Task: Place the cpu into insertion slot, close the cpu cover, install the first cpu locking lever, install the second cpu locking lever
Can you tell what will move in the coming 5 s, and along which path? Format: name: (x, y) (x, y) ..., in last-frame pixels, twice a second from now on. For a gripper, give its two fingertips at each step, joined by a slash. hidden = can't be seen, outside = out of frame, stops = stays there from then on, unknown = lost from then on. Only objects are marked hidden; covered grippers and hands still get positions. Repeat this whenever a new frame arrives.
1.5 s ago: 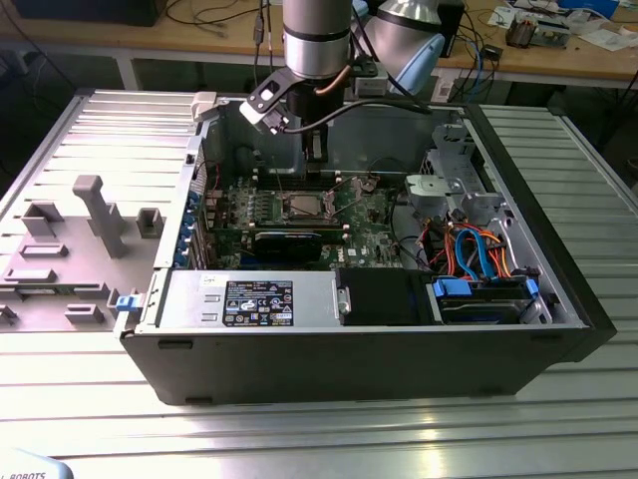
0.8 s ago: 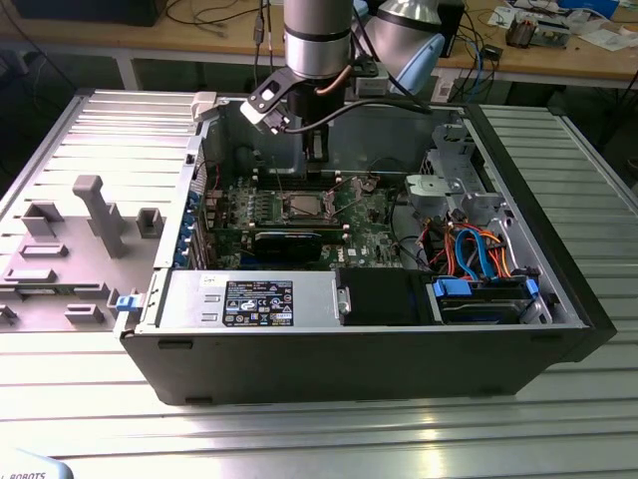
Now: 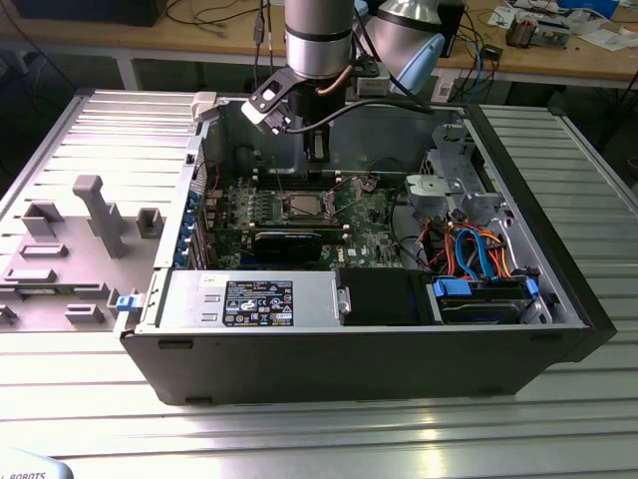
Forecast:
gripper: (314, 180)/(314, 180) (314, 180)/(314, 180) (314, 180)/(314, 180) (317, 179)/(317, 179) (321, 179)/(321, 179) (326, 179)/(326, 179) (331, 180)/(331, 179) (333, 180)/(333, 180) (333, 180)/(333, 180) (336, 181)/(336, 180) (342, 181)/(342, 180)

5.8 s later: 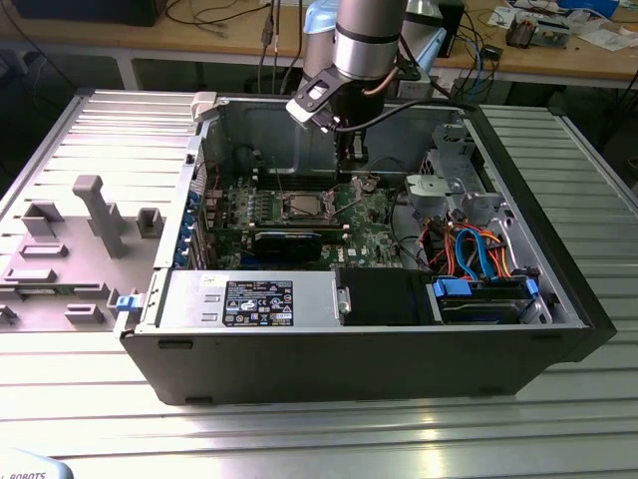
gripper: (343, 181)/(343, 180) (348, 181)/(348, 181) (350, 181)/(350, 181) (353, 182)/(353, 181) (356, 183)/(356, 182) (356, 183)/(356, 182) (356, 183)/(356, 182) (357, 183)/(357, 183) (366, 183)/(366, 182) (372, 184)/(372, 184) (372, 189)/(371, 189)

